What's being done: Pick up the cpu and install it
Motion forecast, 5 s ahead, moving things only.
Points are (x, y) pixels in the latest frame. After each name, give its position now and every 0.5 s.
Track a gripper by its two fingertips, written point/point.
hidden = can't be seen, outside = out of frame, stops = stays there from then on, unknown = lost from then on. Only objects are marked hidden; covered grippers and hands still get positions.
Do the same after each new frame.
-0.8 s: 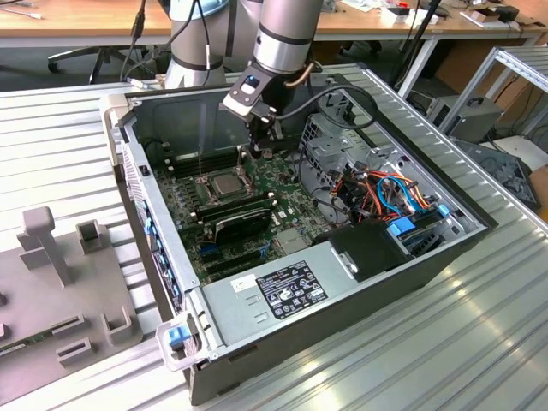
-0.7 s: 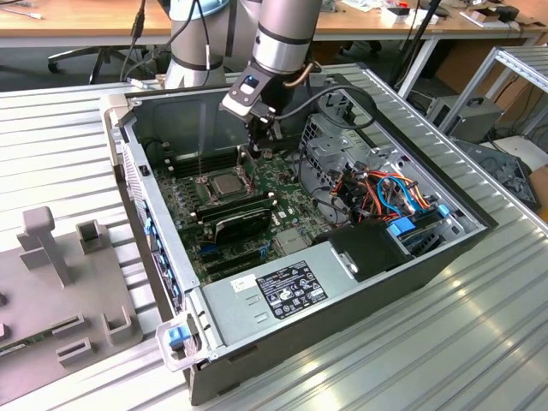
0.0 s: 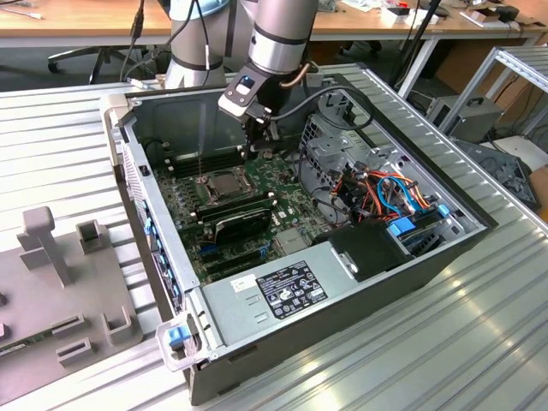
gripper: (251, 157)/(251, 156) (240, 160)/(240, 160) (230, 165)/(230, 164) (221, 170)/(221, 170) (219, 174)/(219, 174) (217, 178)/(217, 178) stops

